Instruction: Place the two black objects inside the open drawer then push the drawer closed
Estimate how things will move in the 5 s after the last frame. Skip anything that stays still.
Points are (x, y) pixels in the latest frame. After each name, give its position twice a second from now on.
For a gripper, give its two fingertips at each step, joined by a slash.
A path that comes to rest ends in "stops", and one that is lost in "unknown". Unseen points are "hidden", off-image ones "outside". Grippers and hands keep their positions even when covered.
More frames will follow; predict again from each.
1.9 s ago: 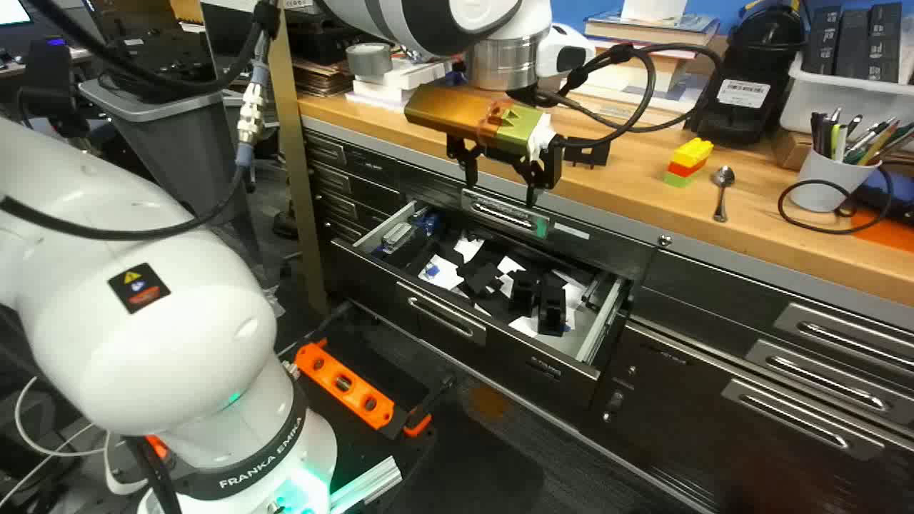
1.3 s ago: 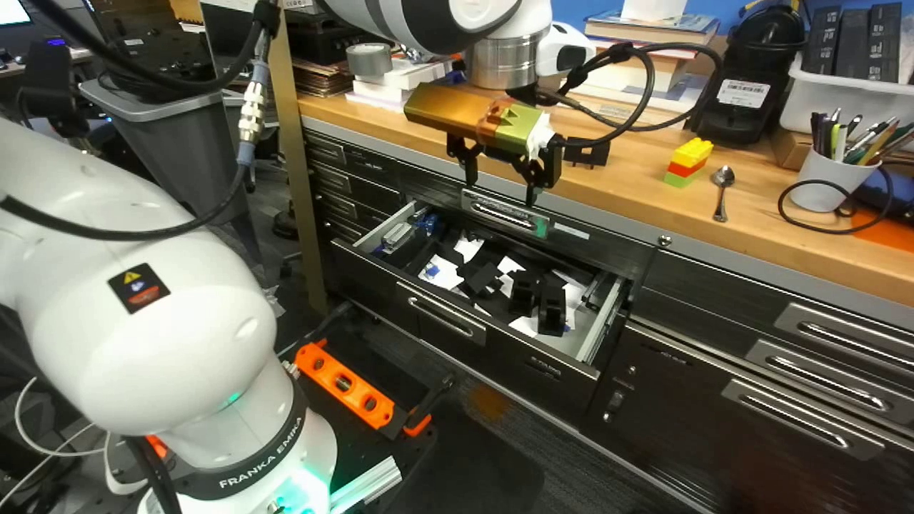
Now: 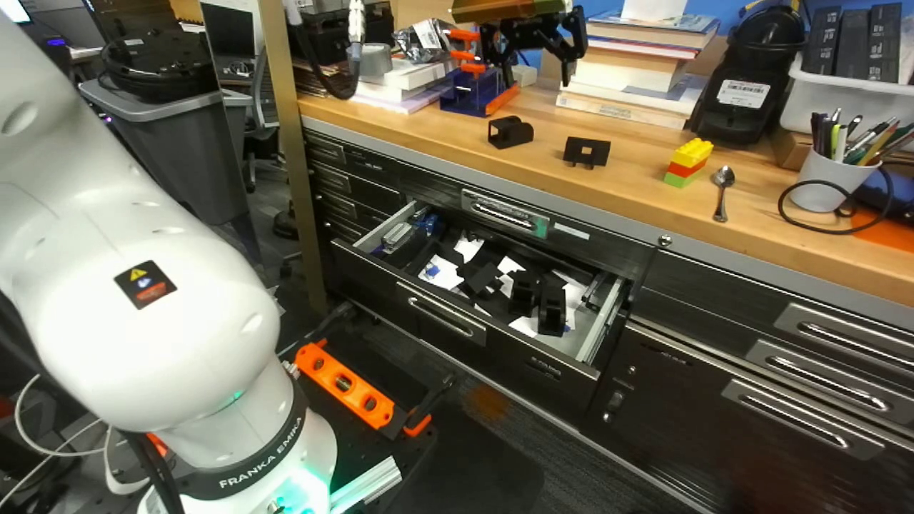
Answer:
flat black bracket: (586, 151) (586, 151) (586, 151) (586, 151) (588, 151) (588, 155) (587, 159) (586, 163) (558, 196) (520, 246) (493, 286)
gripper: (567, 82)/(514, 86) (607, 101)/(555, 104) (619, 129)/(568, 127) (615, 152)/(566, 147) (616, 155)/(567, 150) (608, 160)/(563, 154) (606, 162)/(564, 156) (608, 173)/(565, 163) (592, 192)/(551, 175) (533, 261)/(498, 241) (510, 292)/(480, 269)

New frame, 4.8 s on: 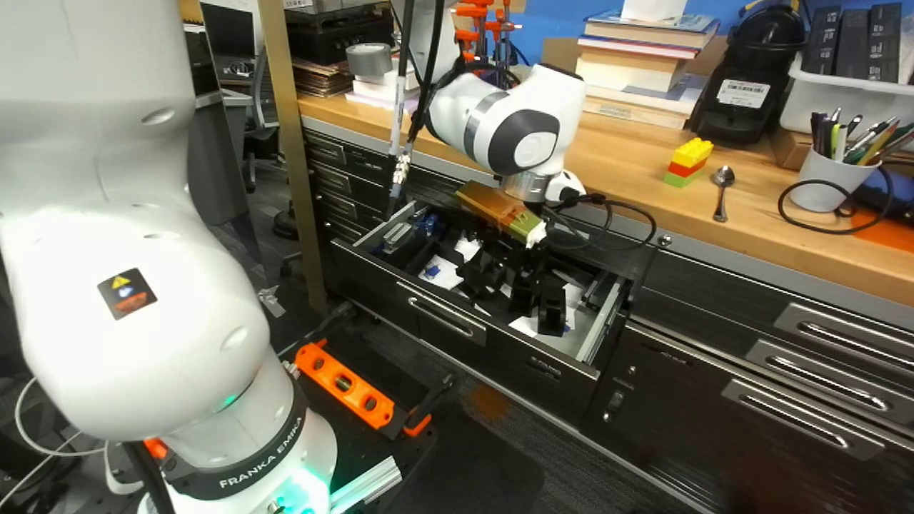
gripper: (517, 282)/(485, 261) (504, 302)/(474, 278) (503, 310)/(470, 283) (502, 305)/(470, 278) (506, 266)/(470, 238) (503, 171)/(460, 148) (471, 84)/(430, 66) (466, 80)/(434, 61) (496, 89)/(470, 73) (534, 105)/(512, 93) (532, 133)/(509, 120)

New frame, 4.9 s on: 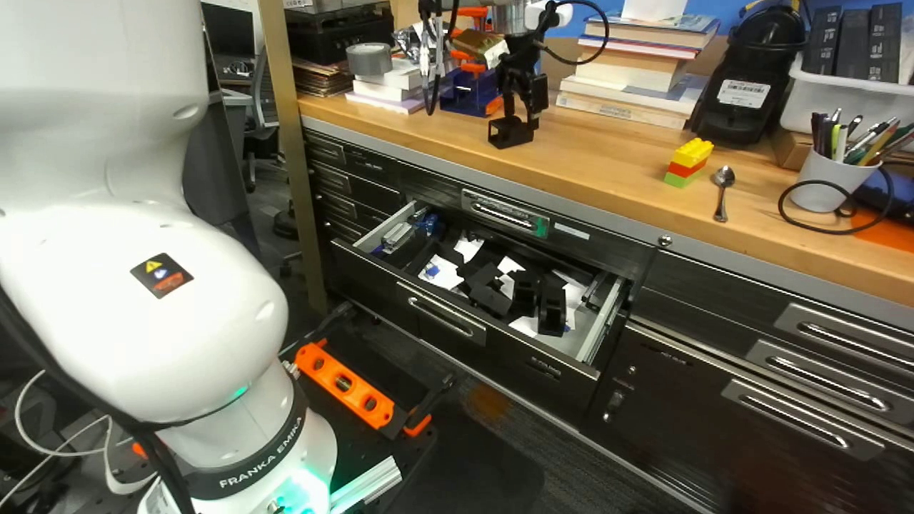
black U-shaped bracket: (510, 131) (510, 132) (511, 133) (511, 132) (512, 132) (518, 137) (528, 154) (534, 175) (540, 191) (536, 215) (531, 241)
gripper: (534, 129)/(511, 117) (530, 138)/(505, 125) (530, 140)/(503, 127) (529, 145)/(504, 133) (525, 144)/(509, 136) (532, 147)/(516, 138) (542, 178)/(530, 162) (542, 190)/(536, 170) (546, 211)/(545, 188) (549, 242)/(553, 220) (538, 270)/(546, 250)

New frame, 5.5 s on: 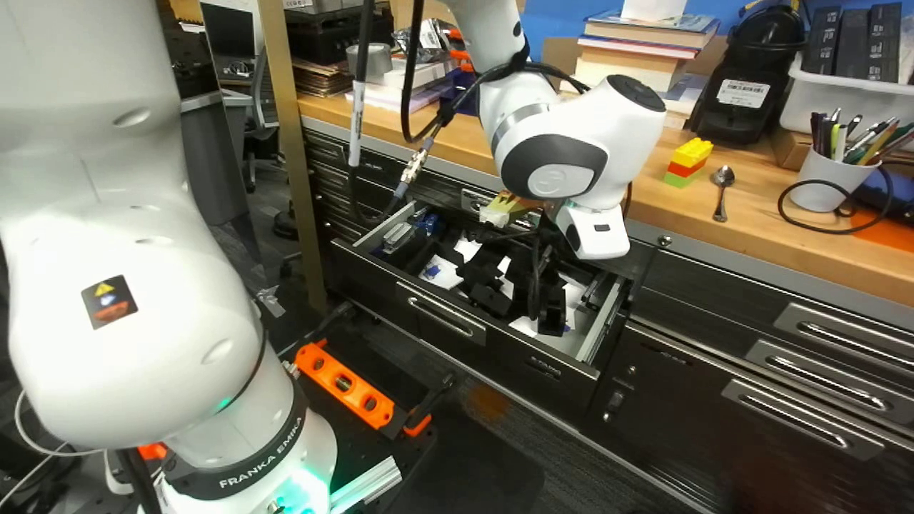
black U-shaped bracket: (526, 266) (527, 282) (528, 287) (528, 287) (528, 287) (528, 287) (528, 287) (528, 287) (528, 287) hidden hidden
dark metal drawer: (484, 287) (484, 287) (484, 287) (484, 287) (484, 287) (484, 287) (484, 287) (484, 287) (487, 284) (495, 275) (504, 261)
gripper: (529, 297)/(541, 278) (531, 313)/(544, 295) (537, 314)/(552, 291) (532, 318)/(551, 286) (517, 327)/(541, 293) (498, 344)/(525, 315) (492, 339)/(516, 312) (492, 340)/(511, 313) (492, 338)/(511, 307) (504, 320)/(522, 284) (514, 304)/(527, 265)

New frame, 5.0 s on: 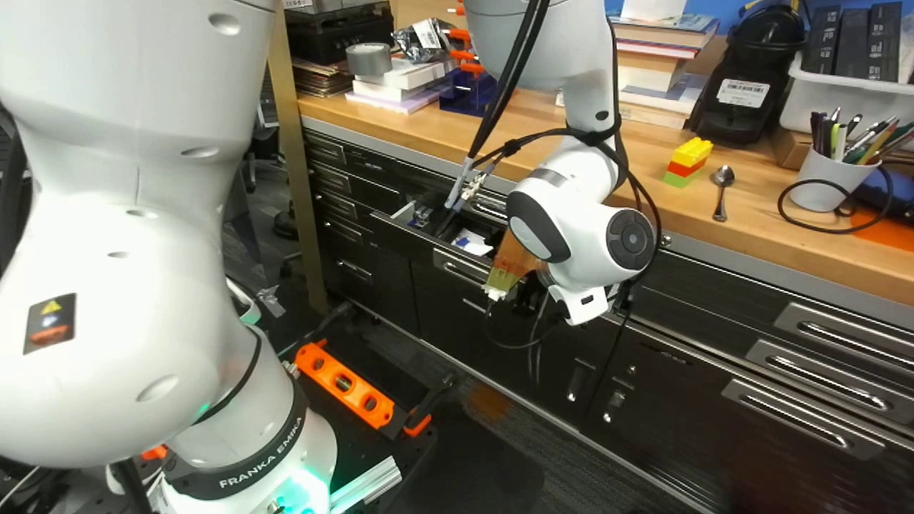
dark metal drawer: (504, 261) (507, 258) (507, 258) (507, 258) (508, 257) (511, 254) (514, 249) stops
gripper: (514, 304)/(527, 265) (527, 289)/(538, 247) (524, 313)/(537, 269) (484, 351)/(496, 312) (492, 326)/(495, 292) (492, 312)/(492, 280) (479, 292)/(479, 260) (480, 290)/(480, 256) (493, 304)/(491, 267) (496, 297)/(475, 261) (498, 244)/(457, 219)

